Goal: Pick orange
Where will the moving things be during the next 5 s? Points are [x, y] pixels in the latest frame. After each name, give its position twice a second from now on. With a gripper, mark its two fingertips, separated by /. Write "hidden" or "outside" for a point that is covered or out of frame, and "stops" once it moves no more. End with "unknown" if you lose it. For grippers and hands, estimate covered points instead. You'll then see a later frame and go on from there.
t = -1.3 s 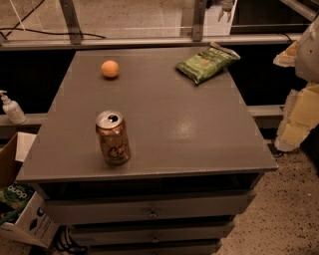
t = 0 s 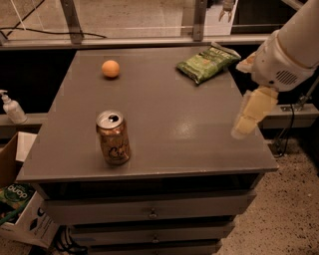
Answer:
robot gripper: [237, 135]/[238, 67] [203, 121]/[213, 65] [176, 106]/[193, 60] [174, 104]/[191, 59] [167, 101]/[186, 57] [152, 93]/[172, 52] [139, 87]/[160, 50] [128, 83]/[148, 50] [120, 82]/[140, 51] [113, 82]/[133, 51] [105, 79]/[124, 49]

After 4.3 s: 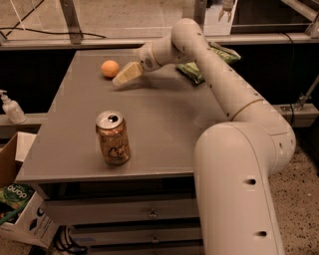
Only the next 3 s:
orange: [110, 69] [110, 69] [110, 69] [112, 69] [116, 70] [124, 59] [131, 47]
robot gripper: [115, 83]/[136, 52] [107, 80]/[127, 50] [102, 76]/[116, 54] [101, 73]/[109, 59] [106, 73]/[111, 62] [113, 61]/[118, 50] [120, 48]/[126, 38]

